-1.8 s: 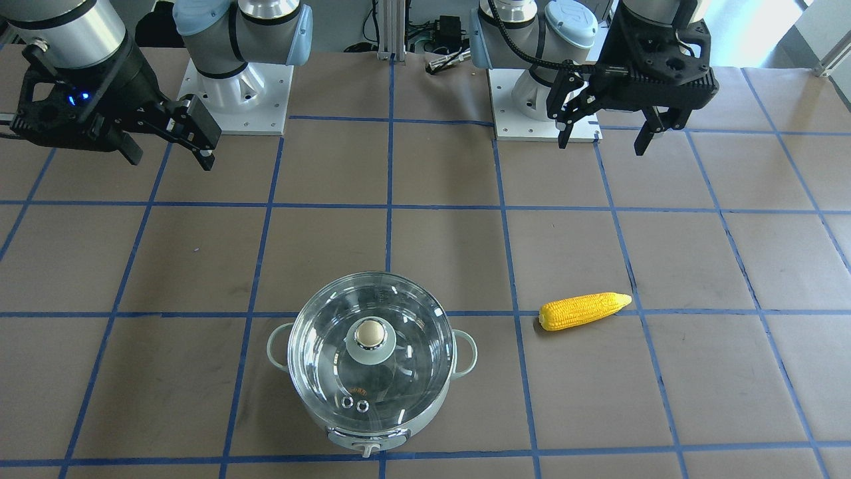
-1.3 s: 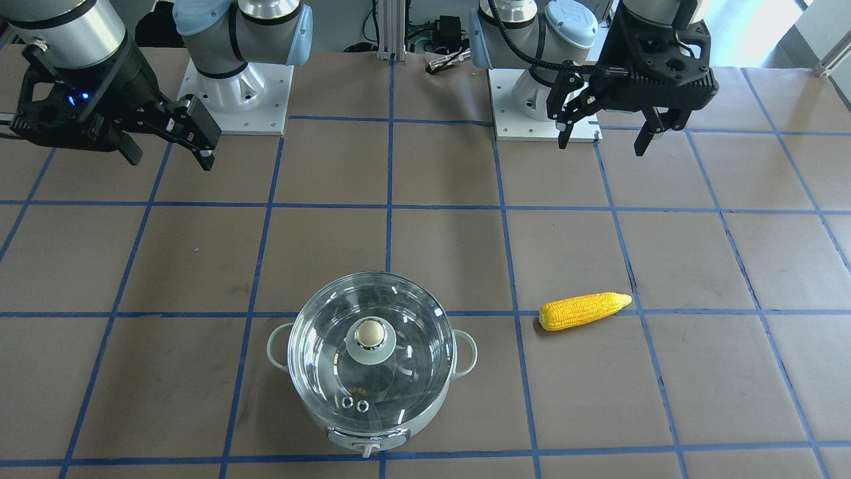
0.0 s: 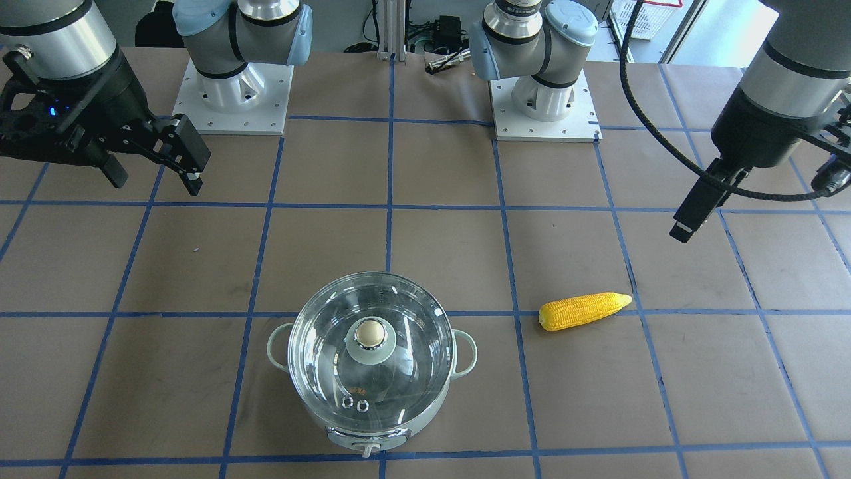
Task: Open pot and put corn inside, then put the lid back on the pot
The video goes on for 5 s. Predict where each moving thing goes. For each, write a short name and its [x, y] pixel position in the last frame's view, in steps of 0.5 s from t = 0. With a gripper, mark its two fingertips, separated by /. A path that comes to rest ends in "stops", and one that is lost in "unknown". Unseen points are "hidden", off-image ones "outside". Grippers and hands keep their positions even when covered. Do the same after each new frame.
robot's left gripper: [711, 202]/[678, 237] [699, 232]/[695, 281] [664, 258]/[677, 311] [620, 267]/[636, 318] [598, 286]/[615, 334] [580, 288]/[597, 334] [571, 286]/[586, 331] [568, 286]/[581, 330] [564, 297]/[572, 324] stops
robot's right gripper: [196, 193]/[126, 185] [194, 197]/[124, 189] [192, 199]/[122, 191] [192, 199]/[121, 190] [192, 200]/[122, 192] [197, 231]/[125, 219] [309, 316]/[242, 297] [392, 362]/[332, 343] [396, 358]/[335, 346] [396, 342]/[337, 334] [394, 342]/[343, 335]

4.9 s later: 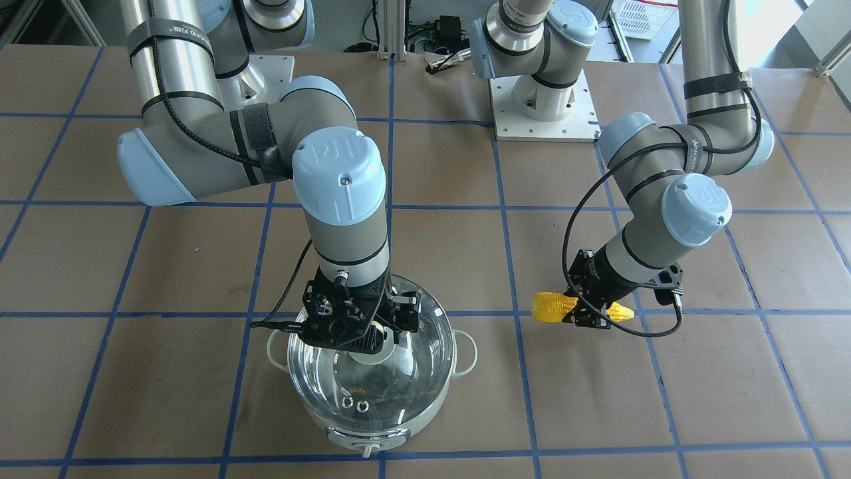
glass pot lid: [371, 346] [371, 346] [357, 337] [335, 324] [266, 278] [196, 232] [163, 214] stops
yellow corn cob: [581, 310] [588, 310] [586, 311] [580, 311] [539, 308] [499, 305] [442, 296] [412, 302] [402, 315] [392, 328] [382, 333]
robot's left gripper: [565, 302]/[567, 320] [573, 302]/[573, 318] [574, 303]/[575, 320] [563, 303]/[564, 321] [531, 304]/[534, 322] [475, 297]/[475, 316] [418, 287]/[415, 304] [386, 294]/[382, 312] [378, 314]/[374, 332] [376, 322]/[374, 341] [365, 326]/[363, 345]
robot's right gripper: [395, 342]/[341, 334] [389, 344]/[350, 338] [387, 342]/[355, 337] [352, 310]/[316, 306] [249, 246]/[211, 242] [189, 200]/[150, 199] [171, 195]/[131, 194] stops

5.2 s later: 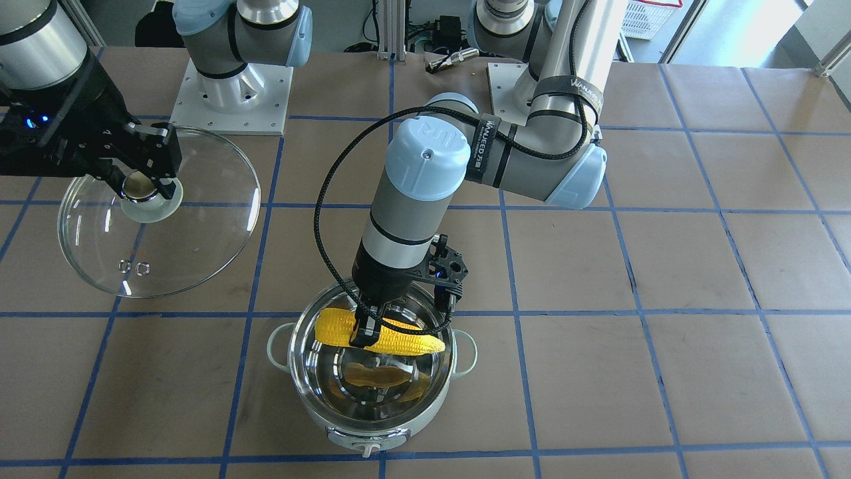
glass pot lid: [160, 213] [159, 213] [159, 213] [158, 213] [158, 213] [158, 213] [158, 214] [204, 254] [273, 314] [342, 323] [390, 331]
yellow corn cob: [378, 335] [376, 339] [375, 342] [374, 346] [374, 349] [373, 357] [371, 370] stops
robot's left gripper: [360, 327]/[356, 345] [358, 328]/[354, 346] [359, 330]/[355, 349] [357, 340]/[353, 358] [357, 341]/[353, 362] [360, 330]/[352, 373] [363, 328]/[346, 375] [408, 349]/[369, 383] [524, 322]/[473, 347] [610, 244]/[556, 271] [628, 203]/[570, 229]
robot's right gripper: [170, 195]/[131, 194] [170, 195]/[131, 193] [169, 196]/[130, 194] [170, 196]/[131, 194] [170, 196]/[131, 194] [171, 196]/[131, 194] [170, 196]/[131, 195] [168, 230]/[128, 227] [279, 297]/[242, 294] [383, 309]/[348, 306] [413, 318]/[378, 312]

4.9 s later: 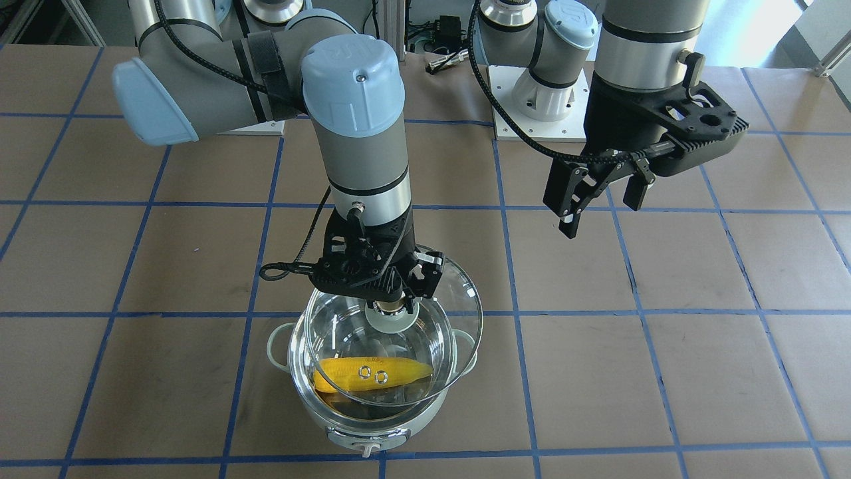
glass pot lid: [394, 329] [378, 338] [363, 347] stops
robot's left gripper: [628, 210]/[570, 236] [626, 193]/[567, 218] [627, 188]/[568, 212] [624, 185]/[565, 209] [623, 182]/[564, 206] [623, 182]/[564, 206] [623, 181]/[564, 205] [624, 181]/[565, 205] [624, 181]/[565, 205] [622, 179]/[563, 203] [613, 181]/[549, 196]
robot's right gripper: [409, 313]/[375, 307] [406, 338]/[371, 335] [379, 341]/[345, 339] [382, 340]/[348, 338] stops

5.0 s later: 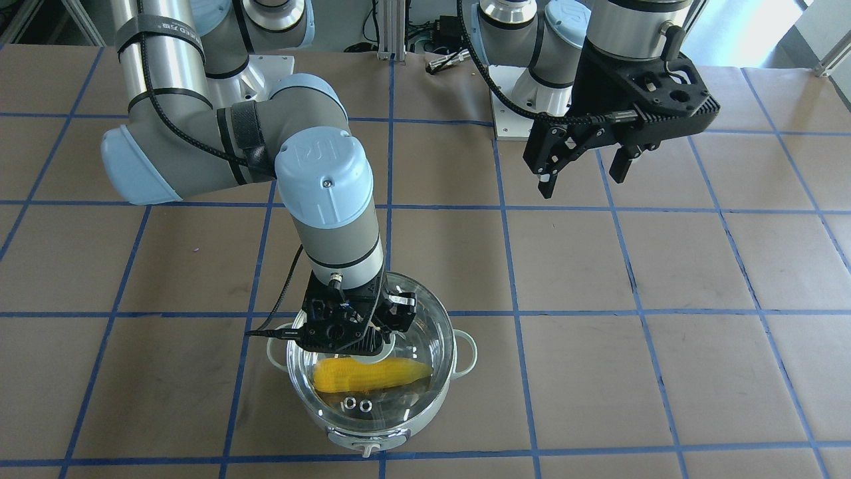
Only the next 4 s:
robot's left gripper: [613, 181]/[549, 196] [601, 174]/[532, 178] [602, 174]/[532, 177] [603, 175]/[533, 178] [603, 174]/[533, 177] [608, 169]/[537, 173] [603, 162]/[535, 168] stops
robot's right gripper: [386, 341]/[353, 339] [386, 342]/[353, 339] [385, 340]/[353, 337] [394, 335]/[338, 331] [300, 274]/[230, 274] [242, 176]/[172, 175] [240, 162]/[170, 161] stops

